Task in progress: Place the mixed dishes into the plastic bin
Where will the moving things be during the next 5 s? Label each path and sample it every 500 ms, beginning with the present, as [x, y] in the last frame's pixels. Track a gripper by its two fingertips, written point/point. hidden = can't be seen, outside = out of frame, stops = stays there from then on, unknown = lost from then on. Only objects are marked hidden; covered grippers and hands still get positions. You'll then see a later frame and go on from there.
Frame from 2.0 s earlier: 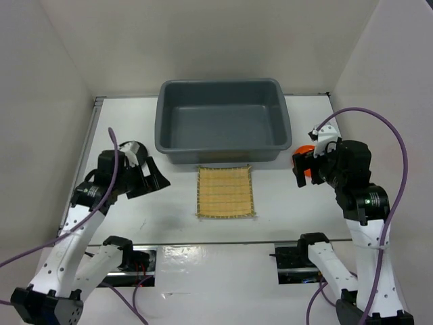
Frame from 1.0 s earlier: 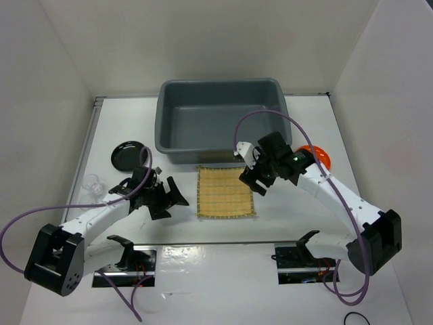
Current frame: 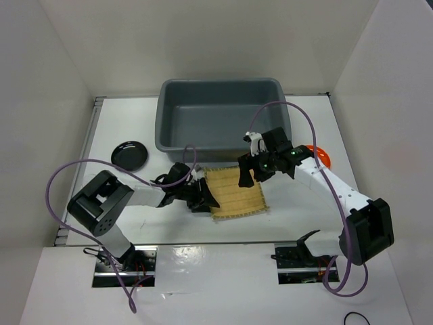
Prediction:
yellow woven bamboo tray: [234, 192] [244, 200] [241, 204] [238, 206] [236, 207] [235, 207] [236, 206] [236, 206] [236, 204] [238, 202] [241, 199]
robot's left gripper: [212, 210]/[219, 205] [216, 210]/[216, 210] [211, 209]/[211, 209] [208, 213]/[208, 213] [207, 209]/[207, 209] [207, 210]/[207, 210] [207, 209]/[207, 209] [207, 209]/[207, 209] [207, 209]/[208, 208] [209, 210]/[218, 205] [222, 202]/[226, 200]
robot's right gripper: [240, 184]/[253, 178] [243, 180]/[258, 175] [270, 167]/[270, 167] [260, 197]/[260, 197] [261, 210]/[261, 210] [264, 214]/[264, 214] [259, 209]/[259, 209] [259, 211]/[259, 211] [259, 208]/[259, 208] [261, 205]/[261, 205] [262, 205]/[262, 205]

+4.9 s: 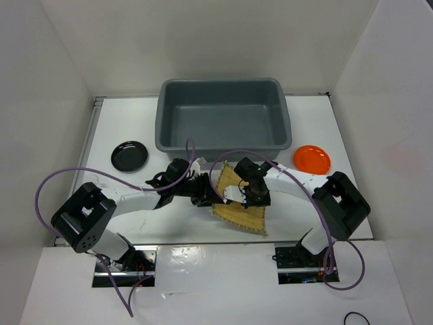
yellow woven bamboo tray: [241, 199] [242, 198] [252, 168] [251, 134] [248, 109] [254, 110] [256, 121] [254, 123] stops
robot's left gripper: [220, 204]/[224, 202] [223, 201]/[224, 201] [228, 184]/[228, 183] [231, 114]/[231, 114] [231, 116]/[231, 116] [240, 113]/[240, 112] [237, 130]/[245, 122] [211, 133]/[229, 124] [158, 117]/[183, 109] [142, 155]/[167, 148] [141, 164]/[166, 157]
robot's right gripper: [262, 205]/[262, 205] [262, 206]/[262, 206] [274, 169]/[287, 154] [304, 170]/[332, 166] [315, 170]/[344, 170] [317, 170]/[346, 170] [317, 170]/[346, 170] [315, 170]/[344, 171] [320, 131]/[349, 128] [327, 163]/[346, 169] [316, 173]/[330, 180]

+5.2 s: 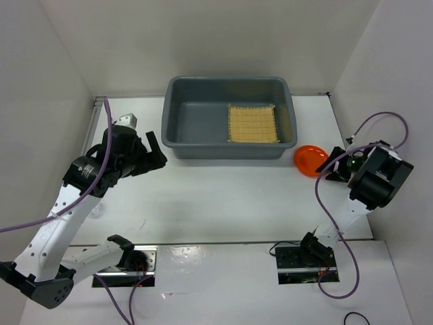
orange plate: [312, 160] [303, 152] [302, 152] [302, 152] [305, 141] [321, 77] [263, 101] [249, 113] [250, 121] stops
robot's left gripper: [141, 165]/[165, 158] [141, 170]/[165, 163] [145, 171]/[169, 164] [141, 178]/[164, 169] [141, 180]/[163, 170] [149, 172]/[172, 164] [145, 172]/[168, 164] [139, 178]/[163, 169] [139, 178]/[162, 168] [136, 167]/[156, 153] [112, 162]/[125, 143]
robot's right gripper: [316, 171]/[325, 178] [311, 175]/[311, 175] [318, 165]/[324, 173] [312, 154]/[316, 163] [315, 158]/[315, 158] [338, 78]/[338, 78] [277, 103]/[277, 103] [263, 113]/[263, 113] [264, 117]/[269, 116] [270, 115]/[284, 111] [295, 173]/[314, 165]

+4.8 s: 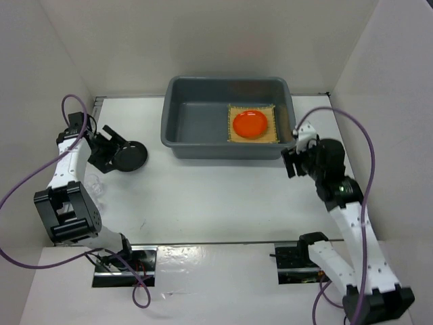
black plate: [129, 156] [129, 156] [133, 153] [143, 150] [129, 121] [178, 67] [252, 79] [252, 111] [251, 123] stops
robot's left gripper: [118, 167]/[131, 148] [109, 171]/[123, 154] [117, 174]/[129, 159] [133, 162]/[133, 162] [112, 132]/[112, 132] [173, 84]/[173, 84] [238, 94]/[238, 94] [239, 124]/[239, 124] [237, 133]/[240, 128] [214, 103]/[228, 89] [102, 153]/[119, 133]
robot's right gripper: [285, 160]/[303, 152] [302, 174]/[324, 167] [302, 175]/[323, 168] [302, 175]/[323, 168] [302, 174]/[324, 168] [303, 174]/[325, 167] [302, 174]/[324, 167] stops

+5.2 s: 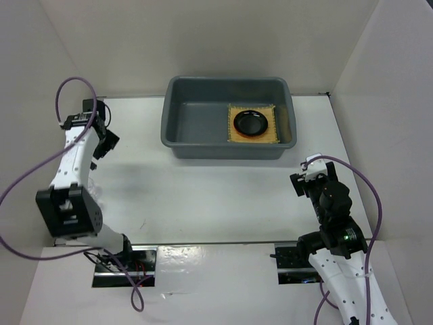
clear plastic cup: [88, 188] [88, 188] hidden hidden [104, 87] [188, 121] [198, 137] stops
robot's left gripper: [94, 167]/[110, 149] [84, 189]/[99, 172] [82, 188]/[97, 174] [94, 177]/[94, 177] [107, 73]/[107, 73] [194, 121]/[194, 121] [201, 143]/[201, 143] [188, 128]/[209, 130] [81, 162]/[97, 143] [93, 200]/[105, 181] [94, 203]/[102, 190]

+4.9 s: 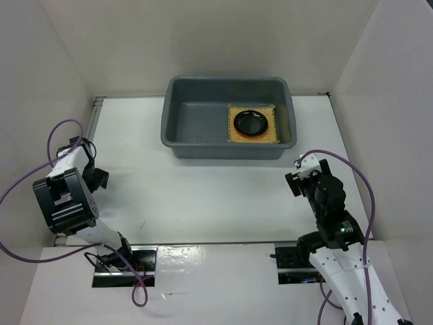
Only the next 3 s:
clear plastic cup: hidden [88, 137] [164, 88] [187, 119] [188, 125] stops
robot's left gripper: [92, 206]/[103, 189] [91, 138]/[91, 138] [168, 74]/[168, 74] [196, 124]/[196, 124] [191, 127]/[193, 127] [170, 99]/[192, 96] [104, 144]/[128, 132]

